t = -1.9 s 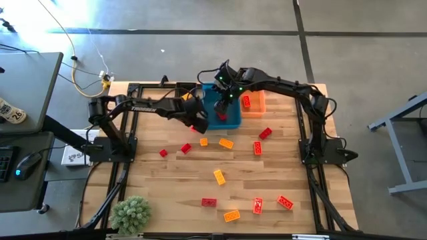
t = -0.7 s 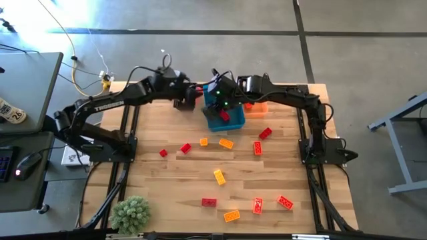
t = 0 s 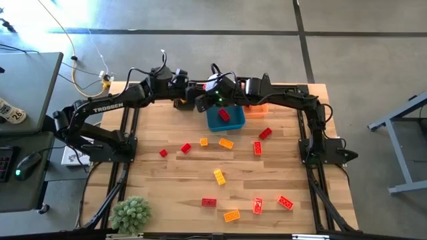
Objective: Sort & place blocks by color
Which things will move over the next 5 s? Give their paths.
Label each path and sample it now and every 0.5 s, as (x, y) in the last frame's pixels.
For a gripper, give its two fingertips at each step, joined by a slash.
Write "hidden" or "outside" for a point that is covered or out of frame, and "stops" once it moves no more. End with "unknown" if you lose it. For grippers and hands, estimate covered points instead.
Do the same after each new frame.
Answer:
small red block: (204, 88) hidden hidden hidden hidden hidden hidden (258, 103) (259, 104) (261, 105) hidden
robot's left gripper: (207, 90)/(209, 91) (208, 90)/(210, 91) (207, 88)/(210, 89) (205, 86)/(209, 89) (203, 81)/(207, 85) (201, 82)/(206, 85) stops
robot's right gripper: (201, 98)/(209, 95) (201, 97)/(208, 95) (205, 96)/(208, 95) (207, 98)/(210, 97) (228, 96)/(231, 95) (248, 98)/(251, 96) (251, 102)/(254, 101) (255, 104)/(259, 100) (248, 113)/(254, 109) (249, 121)/(254, 117) (245, 123)/(251, 119)

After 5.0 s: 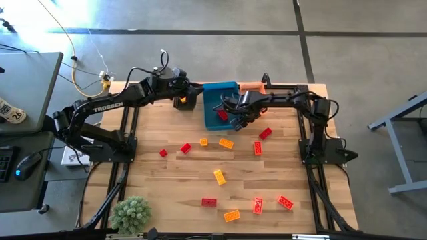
robot's left gripper: (199, 85)/(204, 88) (199, 85)/(204, 89) (197, 89)/(201, 94) (197, 94)/(201, 99) (198, 101)/(202, 107) (199, 101)/(202, 108) (199, 101)/(202, 108) stops
robot's right gripper: (245, 123)/(251, 119) (240, 122)/(246, 119) (241, 129)/(247, 126) (239, 143)/(245, 140) (239, 154)/(246, 150) (256, 155)/(264, 151) (269, 153)/(277, 149) (277, 153)/(286, 151) (260, 149)/(268, 149) (253, 147)/(262, 147) (252, 150)/(258, 149)

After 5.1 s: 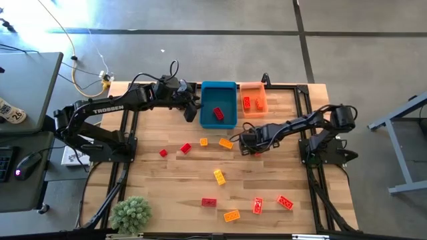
bright red long block: (258, 148) (257, 140) (257, 116) (258, 97) (257, 90) (253, 97) (253, 102) (254, 103) (257, 108) stops
robot's left gripper: (200, 99)/(204, 105) (199, 97)/(203, 103) (197, 99)/(201, 106) (191, 101)/(197, 107) (186, 106)/(191, 111) (184, 111)/(190, 116) (185, 114)/(191, 119) (185, 114)/(191, 119) (185, 117)/(192, 122) (189, 132)/(196, 138) (187, 142)/(194, 148)
robot's right gripper: (253, 150)/(257, 149) (251, 141)/(255, 140) (254, 119)/(258, 118) (249, 100)/(253, 98) (254, 90)/(258, 88) (250, 101)/(253, 99) (249, 104)/(253, 102) (248, 105)/(253, 101) (248, 101)/(253, 97) stops

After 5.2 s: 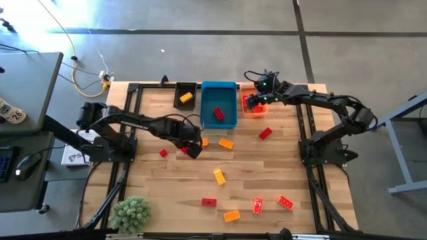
dark red short block: (186, 148) (187, 149) hidden hidden hidden (211, 107) (211, 108) (209, 115) (208, 119) stops
robot's left gripper: (186, 143)/(193, 149) (183, 146)/(191, 151) (185, 149)/(189, 153) (196, 146)/(199, 148) (208, 122)/(211, 125) (208, 108)/(211, 111) (208, 112)/(211, 115) (208, 111)/(211, 115) (207, 110)/(211, 116) (205, 104)/(209, 111) (203, 88)/(207, 95)
robot's right gripper: (246, 100)/(252, 98) (245, 102)/(251, 99) (246, 104)/(252, 101) (246, 105)/(252, 101) (243, 110)/(247, 106) (237, 121)/(241, 117) (231, 135)/(236, 131) (230, 138)/(234, 132) (228, 140)/(232, 134) (227, 141)/(230, 133) (225, 145)/(228, 137)

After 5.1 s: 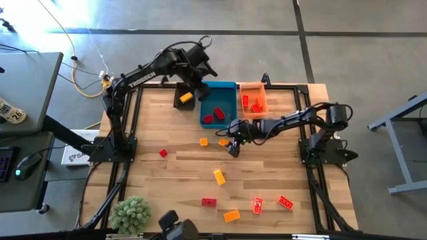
yellow-orange long block: (226, 143) (226, 140) (226, 136) (226, 129) (232, 126) (232, 132) (232, 142) (230, 146) (227, 146) (225, 145) (224, 141)
robot's left gripper: (202, 85)/(206, 92) (198, 79)/(203, 85) (197, 77)/(202, 83) (200, 80)/(204, 87) (211, 98)/(212, 106) (214, 116)/(215, 124) (218, 135)/(218, 143) (224, 145)/(222, 154) (220, 145)/(219, 153) (222, 143)/(220, 151) (222, 144)/(221, 149)
robot's right gripper: (225, 146)/(228, 138) (226, 148)/(229, 140) (227, 145)/(229, 142) (227, 133)/(228, 129) (233, 128)/(235, 125) (234, 136)/(235, 132) (234, 147)/(235, 143) (233, 155)/(233, 151) (227, 154)/(227, 150) (224, 150)/(225, 146) (224, 150)/(225, 145)

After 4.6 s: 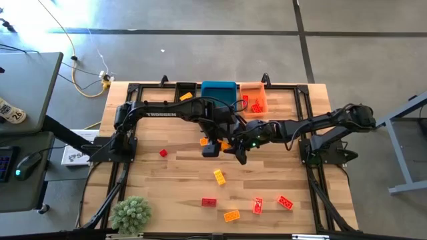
yellow-orange long block: (224, 145) (224, 140) (221, 129) (216, 112) hidden hidden hidden (185, 92) (184, 96) stops
robot's left gripper: (222, 143)/(220, 151) (221, 143)/(220, 147) (217, 127)/(217, 132) (206, 105)/(207, 109) (192, 83)/(196, 86) (188, 79)/(192, 81) (183, 87)/(187, 89) (184, 90)/(188, 93) (181, 91)/(187, 95) (183, 91)/(189, 97) (194, 103)/(199, 110)
robot's right gripper: (224, 150)/(225, 146) (224, 149)/(225, 143) (225, 132)/(227, 125) (229, 115)/(232, 108) (233, 110)/(237, 103) (236, 112)/(239, 105) (238, 112)/(241, 105) (238, 113)/(241, 106) (243, 118)/(247, 111) (254, 128)/(258, 121) (265, 156)/(269, 150)

